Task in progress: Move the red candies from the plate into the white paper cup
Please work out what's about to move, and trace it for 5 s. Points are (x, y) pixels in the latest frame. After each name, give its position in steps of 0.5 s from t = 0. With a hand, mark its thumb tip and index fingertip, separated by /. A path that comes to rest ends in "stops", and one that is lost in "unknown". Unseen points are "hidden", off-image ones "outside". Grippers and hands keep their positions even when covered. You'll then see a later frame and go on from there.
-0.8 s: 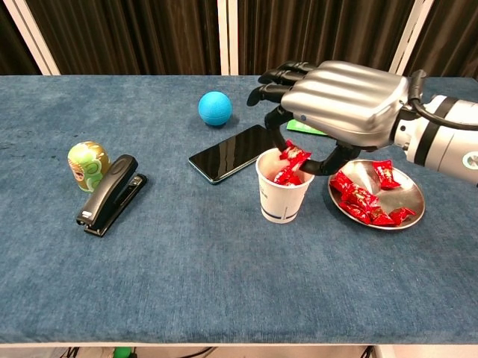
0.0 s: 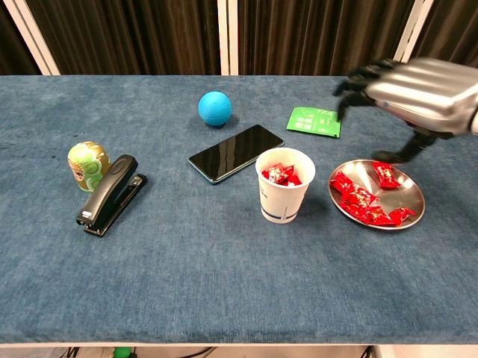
red wrapped candy: (385, 175) (385, 175) (385, 175) (386, 176) (387, 182) (387, 183) (384, 174) (363, 151) (305, 143) (295, 162) (295, 162)
silver and black robot hand: (375, 156)/(340, 119) (407, 182)/(375, 152) (406, 188)/(380, 163) (408, 189)/(383, 164) (402, 190)/(383, 169) (396, 190)/(379, 171) (389, 184)/(379, 167) (366, 159)/(364, 143) (312, 149)/(303, 128) (333, 157)/(295, 116) (389, 190)/(356, 156)

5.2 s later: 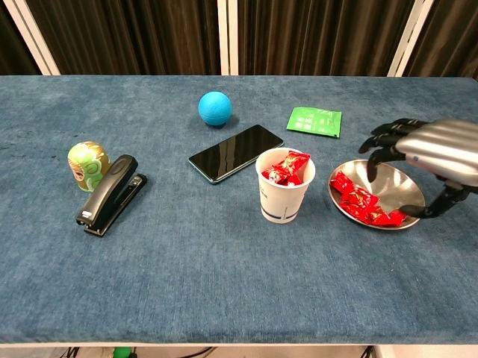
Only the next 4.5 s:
red wrapped candy: (363, 198) (363, 198) (363, 198) (365, 199) (373, 199) (379, 200) (378, 198) (361, 171) (320, 127) (282, 157)
silver and black robot hand: (402, 210)/(371, 181) (385, 212)/(359, 185) (373, 212)/(351, 187) (374, 210)/(354, 187) (385, 210)/(366, 189) (390, 208)/(373, 189) (384, 205)/(370, 189) (369, 176)/(360, 163) (330, 134)/(320, 118) (291, 160)/(282, 147)

